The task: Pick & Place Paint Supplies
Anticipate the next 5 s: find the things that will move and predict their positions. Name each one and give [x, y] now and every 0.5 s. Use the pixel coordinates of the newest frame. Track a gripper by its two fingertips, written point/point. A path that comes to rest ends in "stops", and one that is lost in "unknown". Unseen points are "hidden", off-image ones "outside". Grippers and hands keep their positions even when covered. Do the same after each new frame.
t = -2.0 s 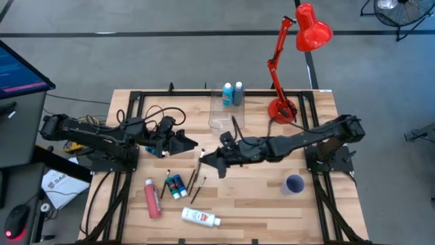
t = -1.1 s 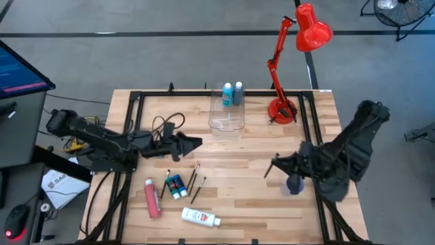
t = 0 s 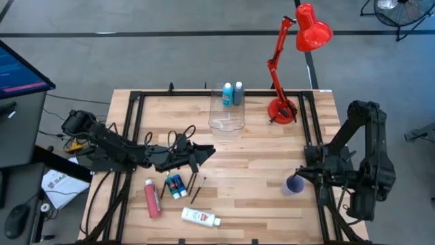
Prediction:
black paintbrush: [294, 175] [297, 185] [298, 185] [298, 184] [297, 183] [296, 182] [295, 181] [294, 180] [293, 182] stops
robot's left gripper: [214, 146]/[215, 149] [213, 148]/[215, 151] [213, 151]/[214, 154] [213, 151]/[214, 155] [213, 151]/[214, 155] [213, 152]/[214, 155] [213, 152]/[214, 155] [213, 153]/[214, 156] stops
robot's right gripper: [296, 172]/[296, 172] [297, 182]/[297, 182] [297, 182]/[297, 182] [298, 181]/[298, 181] [298, 181]/[298, 180] [297, 175]/[297, 175] [297, 172]/[297, 172] [295, 175]/[295, 175] [295, 177]/[295, 177] stops

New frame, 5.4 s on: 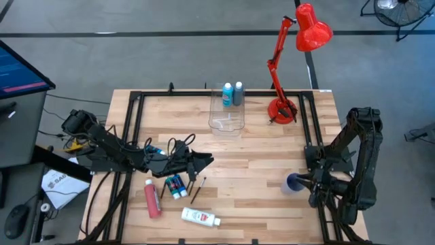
robot's left gripper: [212, 155]/[214, 158] [212, 154]/[213, 157] [211, 151]/[212, 153] [204, 139]/[203, 142] [198, 136]/[194, 140] [200, 150]/[195, 156] [195, 155]/[193, 161] [178, 162]/[177, 168] [158, 152]/[160, 159] [155, 145]/[160, 150] [149, 151]/[156, 150]
robot's right gripper: [296, 179]/[297, 176] [297, 171]/[298, 169] [295, 155]/[295, 153] [292, 138]/[293, 136] [274, 133]/[275, 130] [243, 142]/[243, 139] [232, 142]/[232, 138] [227, 149]/[227, 145] [219, 159]/[221, 147] stops

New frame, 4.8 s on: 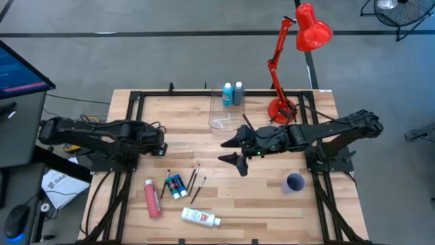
light blue paint bottle: [155, 151] [155, 151] [155, 151] [154, 152] [153, 153] [157, 151] [170, 141] [179, 134] [183, 137] [187, 145] [191, 148]
robot's left gripper: [150, 152]/[157, 152] [150, 149]/[157, 145] [148, 153]/[153, 147] [148, 154]/[153, 148] [148, 154]/[153, 149] [153, 153]/[157, 149] [171, 142]/[173, 138] [182, 129]/[183, 126] [184, 134]/[186, 130] [190, 149]/[192, 144] [196, 154]/[198, 149]
robot's right gripper: [218, 158]/[221, 146] [218, 158]/[221, 147] [221, 160]/[223, 149] [222, 160]/[225, 149] [222, 159]/[224, 147] [222, 159]/[224, 147] [223, 160]/[225, 147] [223, 159]/[226, 147] [222, 156]/[224, 143] [212, 164]/[211, 150] [198, 163]/[199, 149]

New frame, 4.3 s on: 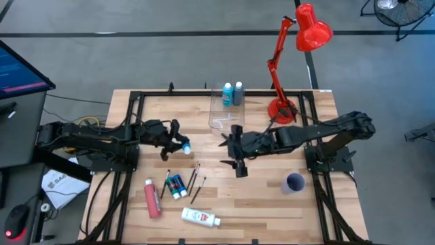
light blue paint bottle: [185, 144] [189, 147] [194, 149] [197, 150] [198, 148] stops
robot's left gripper: [188, 146]/[189, 141] [193, 153]/[194, 149] [200, 153]/[202, 149] [201, 152]/[202, 147] [202, 148]/[203, 143] [203, 146]/[203, 141] stops
robot's right gripper: [220, 161]/[219, 147] [201, 164]/[202, 150] [198, 164]/[198, 151] [198, 160]/[198, 147] [198, 158]/[198, 145] [197, 154]/[198, 141] [197, 153]/[198, 139] [197, 152]/[198, 142] [195, 154]/[195, 145] [198, 152]/[198, 145] [197, 151]/[198, 145]

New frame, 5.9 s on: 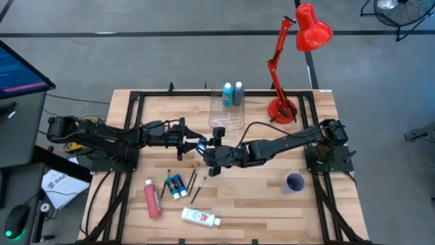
light blue paint bottle: [202, 146] [206, 149] [211, 146] [219, 120] [218, 116] [219, 113] hidden hidden hidden hidden hidden
robot's left gripper: [202, 142]/[203, 135] [201, 135]/[202, 128] [200, 131]/[201, 125] [200, 130]/[201, 126] [201, 134]/[202, 131] [202, 139]/[203, 137] [202, 144]/[203, 142] stops
robot's right gripper: [199, 152]/[200, 145] [203, 156]/[204, 150] [206, 157]/[208, 150] [218, 114]/[221, 110] [220, 105]/[225, 104] [227, 103]/[232, 102] [229, 101]/[234, 102] stops

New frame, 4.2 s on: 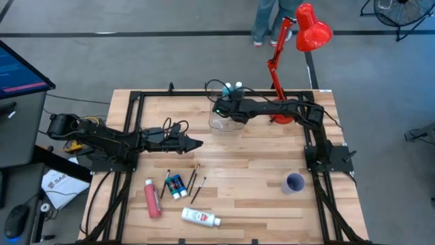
robot's right gripper: [231, 102]/[236, 103] [230, 102]/[235, 103] [231, 101]/[237, 101] [232, 101]/[238, 102] [230, 101]/[239, 102] [229, 102]/[238, 103] [228, 104]/[237, 105] [230, 105]/[239, 106] [229, 106]/[239, 106] [229, 107]/[239, 106] [223, 107]/[233, 103]

